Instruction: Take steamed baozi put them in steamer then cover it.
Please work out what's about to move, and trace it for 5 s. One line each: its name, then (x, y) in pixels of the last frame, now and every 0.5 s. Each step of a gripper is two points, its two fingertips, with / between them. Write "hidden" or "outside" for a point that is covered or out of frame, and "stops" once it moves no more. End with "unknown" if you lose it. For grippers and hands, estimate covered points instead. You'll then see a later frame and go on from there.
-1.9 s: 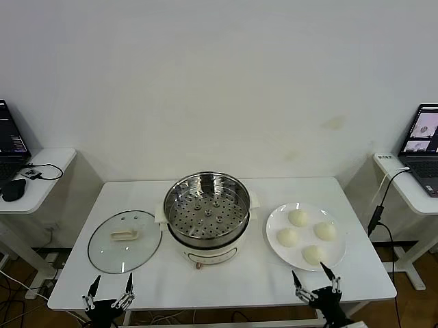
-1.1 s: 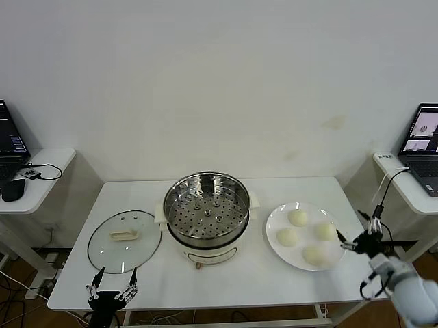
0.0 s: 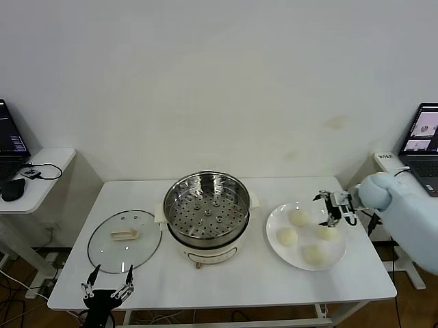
white steamed bun: (298, 217) (298, 217) (298, 217) (298, 216) (299, 213) (293, 180) (250, 159) (233, 171) (216, 184) (203, 195) (203, 194)
robot's left gripper: (99, 265)/(130, 265) (96, 264)/(127, 265) (94, 264)/(126, 265) (94, 265)/(126, 265) (94, 264)/(126, 265) (93, 261)/(125, 261) (92, 257)/(123, 256) (87, 258)/(118, 256) (87, 259)/(117, 257) (89, 259)/(120, 257) (90, 258)/(121, 256)
robot's right gripper: (314, 203)/(319, 226) (306, 206)/(312, 228) (298, 207)/(304, 227) (297, 211)/(302, 227) (300, 207)/(304, 221) (290, 174)/(294, 189) (245, 152)/(253, 169) (205, 172)/(217, 185) (197, 188)/(211, 197) (195, 192)/(212, 199) (200, 175)/(222, 187)

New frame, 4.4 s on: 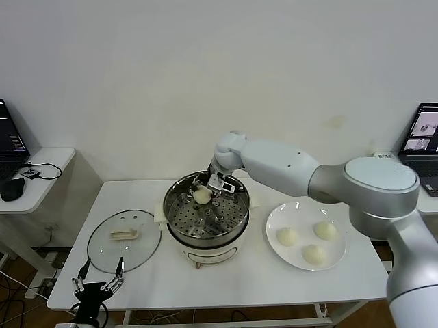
white steamed bun: (287, 237) (287, 237) (287, 237) (287, 237) (287, 237) (287, 237) (287, 237) (287, 235) (289, 223) (274, 207) (233, 196)
robot's left gripper: (89, 259)/(120, 257) (90, 258)/(121, 257) (86, 256)/(117, 255) (85, 256)/(116, 255) (80, 258)/(112, 257) (79, 259)/(111, 258) (80, 259)/(111, 258) (80, 259)/(111, 258) (80, 258)/(112, 256) (82, 254)/(114, 253) (81, 255)/(112, 253)
robot's right gripper: (196, 192)/(211, 200) (197, 180)/(219, 190) (236, 161)/(253, 181) (291, 183)/(301, 208) (297, 208)/(305, 231) (290, 223)/(297, 245) (286, 227)/(293, 249) (287, 230)/(292, 247) (288, 226)/(293, 240) (282, 185)/(287, 201) (235, 165)/(239, 183)

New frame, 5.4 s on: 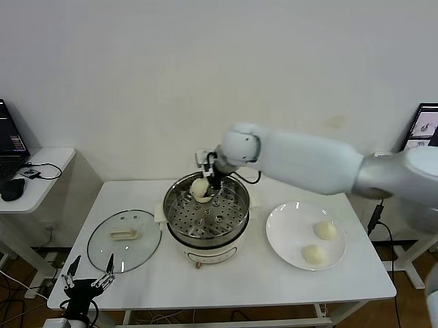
white steamed bun: (201, 188) (194, 197) (187, 206) (183, 211) stops
white steamed bun: (314, 255) (314, 255) (314, 255) (314, 255) (314, 255) (314, 255) (314, 255) (314, 251) (310, 234) (300, 220) (262, 214)
robot's right gripper: (203, 180)/(206, 198) (186, 198)/(187, 216) (187, 197)/(189, 221) (227, 186)/(235, 211) (296, 205)/(306, 231) (318, 233)/(328, 258) (319, 244)/(329, 269) (312, 244)/(319, 265) (311, 245)/(317, 261) (304, 207)/(310, 224) (263, 172)/(269, 189)

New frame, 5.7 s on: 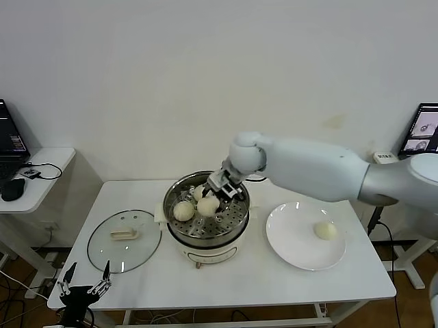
white steamed bun: (208, 206) (208, 217) (207, 225) stops
white steamed bun: (326, 231) (326, 231) (326, 231) (326, 231) (326, 231) (326, 231) (326, 231) (326, 231) (326, 231) (325, 228) (321, 210)
robot's right gripper: (205, 199)/(216, 214) (200, 215)/(216, 226) (200, 220)/(220, 232) (205, 205)/(227, 221) (254, 181)/(269, 203) (315, 191)/(323, 214) (329, 212)/(334, 235) (324, 220)/(329, 242) (325, 222)/(330, 242) (326, 223)/(329, 238) (325, 210)/(328, 225)

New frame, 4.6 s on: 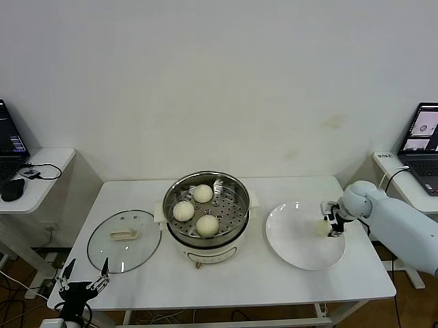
white steamed bun: (325, 228) (320, 205) (276, 197) (232, 188) (223, 193) (224, 201) (224, 206) stops
robot's left gripper: (74, 259)/(106, 258) (75, 256)/(107, 255) (77, 254)/(109, 253) (70, 254)/(103, 252) (70, 253)/(103, 252) (70, 254)/(102, 252) (70, 253)/(102, 251) (72, 251)/(104, 250) (70, 237)/(102, 242) (95, 225)/(111, 240) (108, 222)/(116, 238)
robot's right gripper: (326, 222)/(329, 237) (321, 203)/(324, 218) (280, 164)/(282, 182) (232, 173)/(233, 191) (225, 192)/(225, 209) (227, 196)/(227, 216) (229, 182)/(227, 206) (248, 164)/(235, 188) (299, 165)/(273, 180) (372, 209)/(339, 214) (387, 229)/(352, 232)

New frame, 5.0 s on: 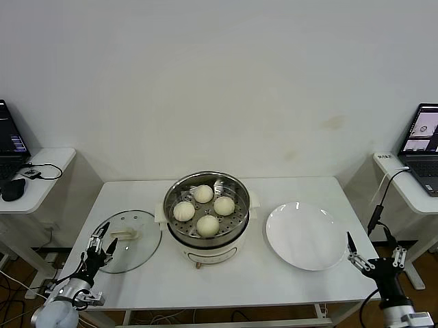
glass lid with cream handle: (125, 241) (125, 241) (125, 240) (125, 239) (125, 238) (121, 228) (117, 217) (114, 206) (156, 202) (181, 197) (199, 201)
robot's left gripper: (108, 222)/(116, 238) (115, 221)/(121, 236) (116, 214)/(121, 230) (119, 208)/(124, 224) (120, 213)/(122, 220) (113, 214)/(114, 215) (86, 200)/(87, 201) (100, 180)/(101, 182) (146, 175)/(147, 177) (177, 169)/(177, 171) (201, 174)/(201, 176)
robot's right gripper: (387, 229)/(352, 232) (391, 238)/(355, 240) (392, 242)/(357, 244) (390, 245)/(356, 247) (388, 246)/(354, 248) (384, 243)/(351, 245) (378, 239)/(345, 243) (375, 243)/(342, 247) (370, 248)/(336, 252) (362, 255)/(329, 258) (358, 259)/(327, 262)

